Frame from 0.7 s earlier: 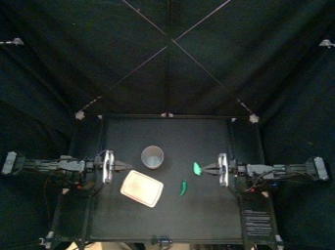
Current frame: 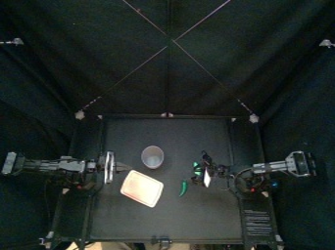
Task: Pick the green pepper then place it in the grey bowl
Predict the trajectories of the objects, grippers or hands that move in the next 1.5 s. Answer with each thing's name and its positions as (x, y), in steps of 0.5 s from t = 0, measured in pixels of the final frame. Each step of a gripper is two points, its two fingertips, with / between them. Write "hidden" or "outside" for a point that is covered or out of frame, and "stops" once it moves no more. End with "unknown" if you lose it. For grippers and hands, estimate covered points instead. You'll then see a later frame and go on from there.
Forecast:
robot's right gripper: (190, 180)/(191, 171) (188, 184)/(193, 179) (183, 183)/(190, 179) (181, 183)/(188, 179)

